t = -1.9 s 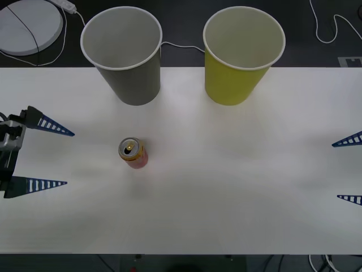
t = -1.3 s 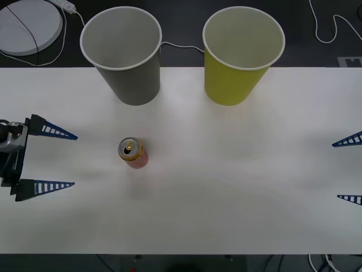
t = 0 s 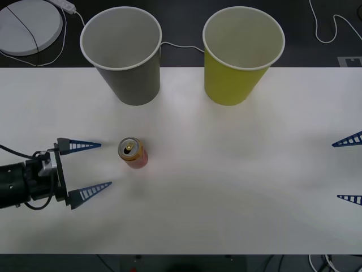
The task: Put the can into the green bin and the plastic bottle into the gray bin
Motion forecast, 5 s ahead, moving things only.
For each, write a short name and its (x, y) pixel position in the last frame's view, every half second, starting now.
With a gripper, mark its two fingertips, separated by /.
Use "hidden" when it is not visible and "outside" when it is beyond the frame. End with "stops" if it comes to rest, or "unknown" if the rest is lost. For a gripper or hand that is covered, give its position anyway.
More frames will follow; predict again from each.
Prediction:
red and orange can: (133, 153) (133, 153) (133, 153) (134, 153) (135, 152) (136, 151) (135, 149) (121, 144) (106, 139) (102, 123) (121, 82)
robot's left gripper: (110, 183)/(101, 147) (127, 178)/(114, 146) (140, 172)/(124, 141) (152, 166)/(134, 137) (154, 162)/(137, 136) (149, 152)/(145, 145) (147, 149)/(143, 142) (134, 145)/(130, 138) (116, 142)/(114, 134) (109, 134)/(105, 126) (117, 92)/(113, 84)

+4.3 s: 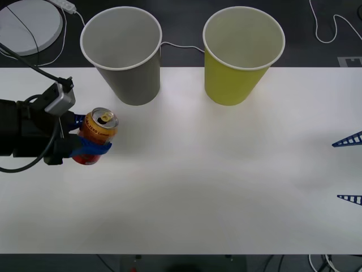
red and orange can: (96, 136) (114, 96) (133, 55) (179, 30) (242, 14) (251, 6) (247, 2) (243, 22) (236, 63) (229, 69) (227, 70)
robot's left gripper: (111, 140)/(108, 131) (111, 106)/(107, 98) (135, 72)/(131, 63) (205, 36)/(201, 26) (258, 22)/(252, 13) (273, 11)/(265, 3) (253, 2)/outside (264, 6)/outside (272, 9)/outside outside (160, 10)/outside

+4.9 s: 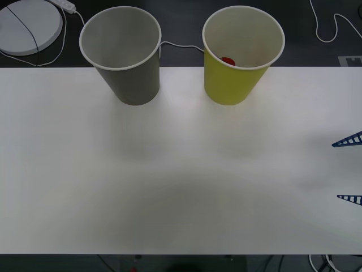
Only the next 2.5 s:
robot's left gripper: outside (120, 54)/(114, 19) (92, 107)/(95, 64) (79, 140)/(85, 96) (71, 163)/(77, 117) (60, 168)/(68, 122)

